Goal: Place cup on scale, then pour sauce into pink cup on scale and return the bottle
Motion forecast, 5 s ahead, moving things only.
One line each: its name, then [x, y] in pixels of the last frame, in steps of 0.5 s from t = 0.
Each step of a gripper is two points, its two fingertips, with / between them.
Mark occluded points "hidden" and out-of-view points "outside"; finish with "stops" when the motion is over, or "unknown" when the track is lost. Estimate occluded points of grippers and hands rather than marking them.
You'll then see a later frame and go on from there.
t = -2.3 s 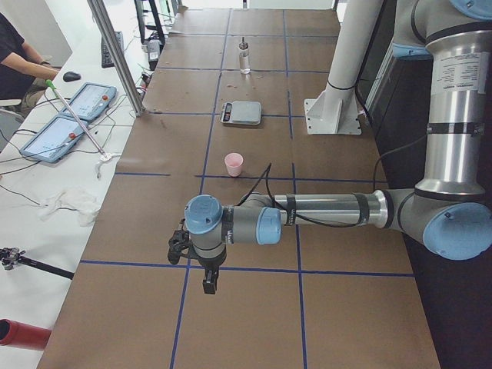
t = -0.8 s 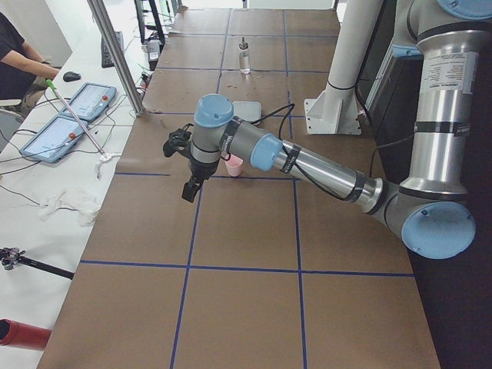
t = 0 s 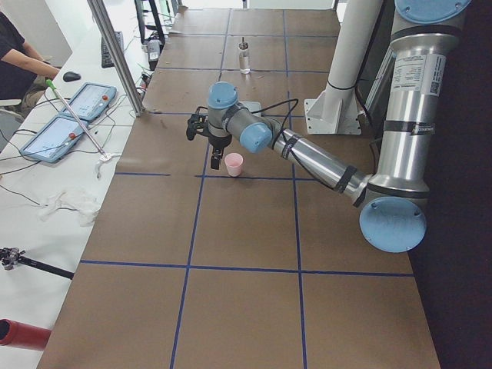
pink cup: [234, 165] [234, 165] [234, 165] [234, 165] [234, 165] [234, 161] [235, 155] [236, 140] [235, 116] [236, 99] [238, 101]
robot's left gripper: [216, 169]/[222, 149] [230, 167]/[230, 149] [236, 172]/[234, 156] [234, 179]/[232, 163] [235, 179]/[233, 163] [236, 175]/[235, 167] [237, 166]/[237, 166] [236, 143]/[235, 143] [233, 113]/[233, 113] [243, 103]/[242, 102] [246, 105]/[246, 105]

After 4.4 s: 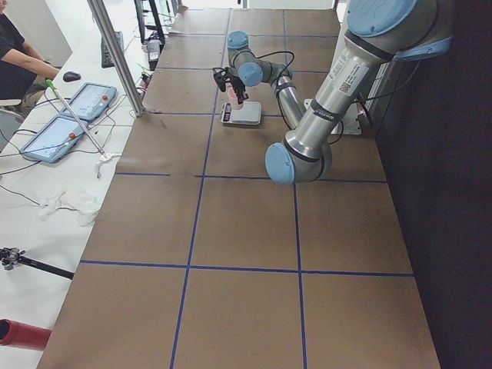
robot's left gripper: [241, 104]/[241, 103] [245, 104]/[245, 104] [246, 106]/[245, 106] [246, 107]/[245, 105] [250, 105]/[244, 93] [243, 102]/[238, 87] [232, 106]/[229, 91] [221, 113]/[220, 98] [208, 135]/[212, 119] [198, 156]/[207, 141] [191, 165]/[201, 150]
robot's right gripper: [238, 2]/outside [238, 2]/outside [238, 2]/outside [238, 2]/outside outside outside [254, 13]/[256, 7] [263, 31]/[264, 24] [259, 39]/[260, 32] [254, 47]/[254, 39] [253, 55]/[252, 46]

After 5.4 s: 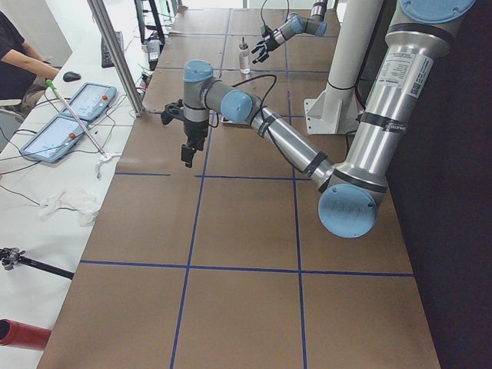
clear sauce bottle: [244, 58] [244, 58] [244, 58] [244, 57] [244, 57] [239, 52] [233, 45] [233, 49] [234, 53] [234, 57] [233, 64]
robot's left gripper: [189, 167]/[200, 152] [189, 167]/[200, 151] [189, 166]/[200, 151] [189, 165]/[199, 150] [189, 164]/[199, 149] [189, 162]/[199, 147] [190, 164]/[200, 148] [189, 186]/[204, 170] [187, 212]/[202, 194] [189, 235]/[202, 214] [197, 245]/[208, 222]
robot's right gripper: [251, 61]/[250, 51] [250, 61]/[249, 51] [246, 60]/[245, 50] [243, 63]/[242, 52] [241, 62]/[241, 53] [234, 57]/[233, 50] [229, 49]/[228, 42] [227, 52]/[225, 42] [227, 55]/[224, 43] [231, 63]/[228, 50] [231, 68]/[228, 56]

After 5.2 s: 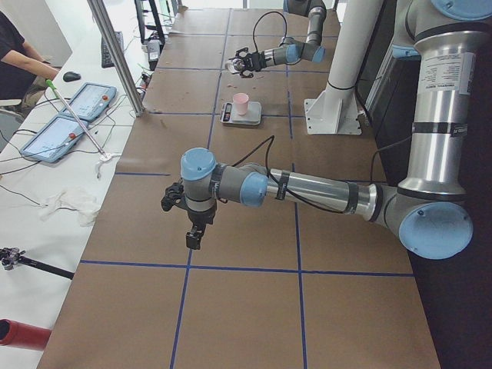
robot's right gripper: [230, 71]/[227, 59] [228, 76]/[226, 64] [227, 73]/[224, 62] [226, 70]/[224, 61] [225, 65]/[222, 58] [224, 62]/[222, 57] [224, 62]/[222, 56] [224, 67]/[222, 58] [225, 72]/[223, 61] stops

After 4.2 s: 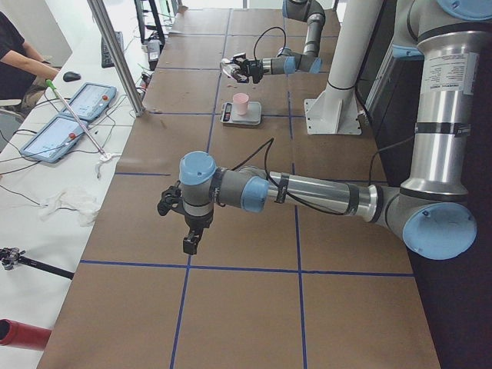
clear sauce bottle: [231, 69] [232, 70] [233, 71] [231, 63] [230, 53] [229, 47] [231, 51] [233, 54] stops
robot's right gripper: [226, 74]/[223, 61] [227, 75]/[225, 63] [228, 73]/[227, 64] [226, 63]/[226, 56] [224, 51]/[224, 44] [224, 50]/[225, 44] [226, 53]/[228, 48] [228, 57]/[230, 52] stops

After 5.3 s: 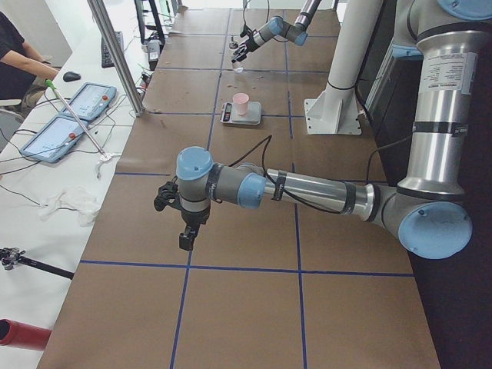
robot's right gripper: [231, 60]/[232, 54] [231, 60]/[232, 53] [232, 59]/[234, 51] [240, 58]/[241, 48] [246, 57]/[248, 47] [254, 55]/[256, 43] [250, 41]/[252, 28] [236, 18]/[236, 8] [232, 6]/outside [242, 3]/outside [245, 9]/[244, 3]

